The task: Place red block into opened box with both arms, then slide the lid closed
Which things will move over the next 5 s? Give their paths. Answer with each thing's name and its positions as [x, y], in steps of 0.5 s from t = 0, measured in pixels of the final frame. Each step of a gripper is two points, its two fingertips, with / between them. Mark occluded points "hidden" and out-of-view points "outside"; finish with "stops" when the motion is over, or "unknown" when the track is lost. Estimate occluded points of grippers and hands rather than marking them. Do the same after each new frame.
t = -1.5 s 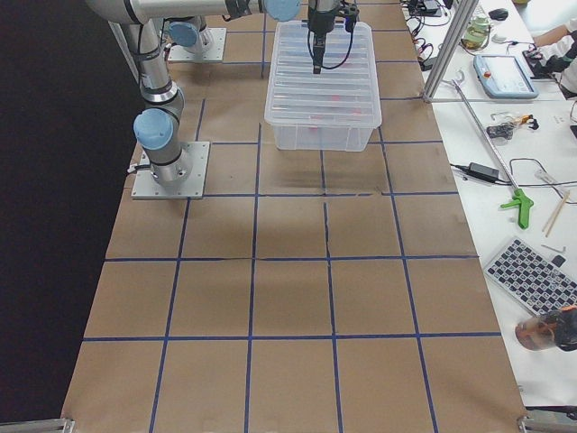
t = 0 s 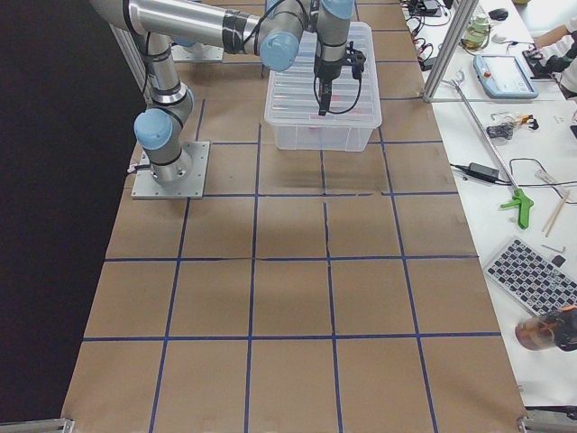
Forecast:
clear plastic box lid: [324, 72] [324, 72] [324, 72] [324, 72] [324, 77] [324, 83] [324, 88] [324, 94] [324, 99] [324, 105] [324, 106]
left gripper: [322, 115]/[323, 108] [318, 125]/[319, 117] [313, 134]/[315, 126] [309, 143]/[311, 134] [310, 150]/[311, 140] [310, 156]/[312, 147] [311, 163]/[313, 153] [312, 170]/[313, 160] [310, 177]/[312, 166] [308, 184]/[310, 173] [314, 158]/[316, 149]

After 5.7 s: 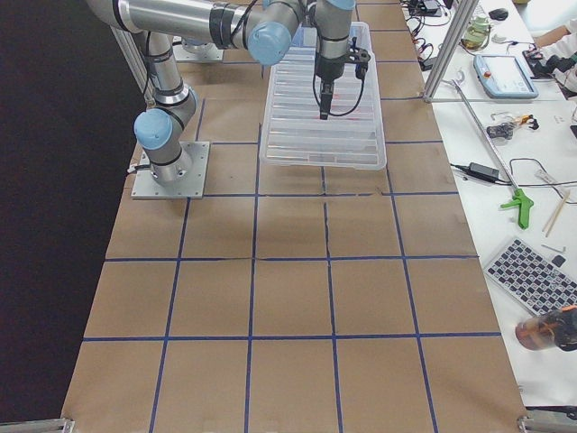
left gripper: [324, 119]/[325, 111] [319, 98]/[320, 91] [314, 76]/[315, 70] [314, 69]/[314, 63] [315, 69]/[316, 64] [315, 69]/[316, 64] [315, 70]/[316, 64] [315, 70]/[316, 65] [315, 70]/[316, 65] [317, 73]/[317, 67] [318, 94]/[319, 88]

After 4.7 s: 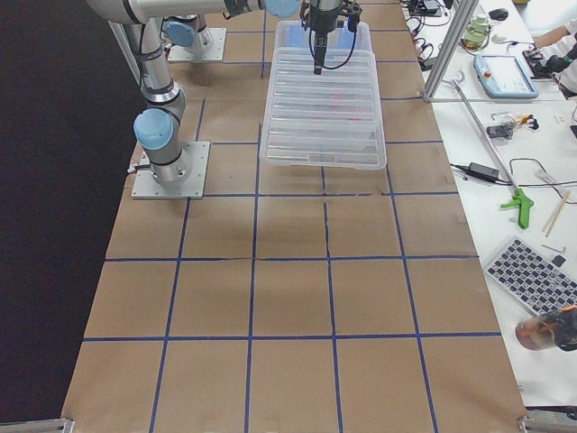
clear plastic box lid: [324, 106] [324, 106] [324, 106] [324, 106] [324, 106] [324, 106] [324, 105] [324, 101] [324, 96] [324, 90] [324, 84]
left gripper: [317, 74]/[318, 69] [319, 109]/[320, 102] [320, 143]/[322, 135] [321, 178]/[324, 169] [314, 185]/[317, 175] [307, 191]/[310, 181] [302, 194]/[306, 183] [302, 188]/[305, 178] [301, 183]/[305, 173] [301, 175]/[304, 165] [301, 167]/[304, 157]

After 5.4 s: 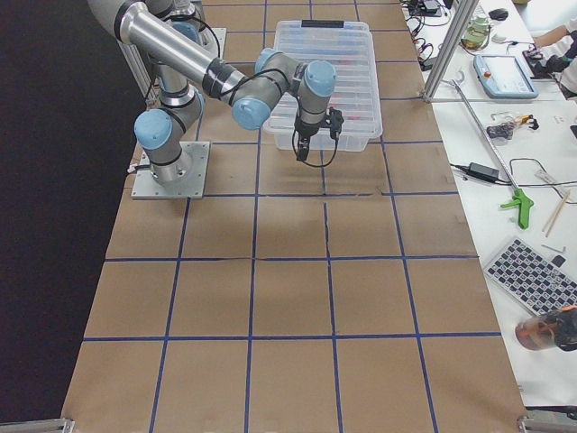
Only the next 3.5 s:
left gripper: [301, 161]/[304, 152] [301, 156]/[303, 147] [300, 151]/[303, 142] [304, 135]/[306, 127] [309, 112]/[311, 105] [314, 89]/[316, 83] [313, 81]/[315, 75] [312, 73]/[313, 67]

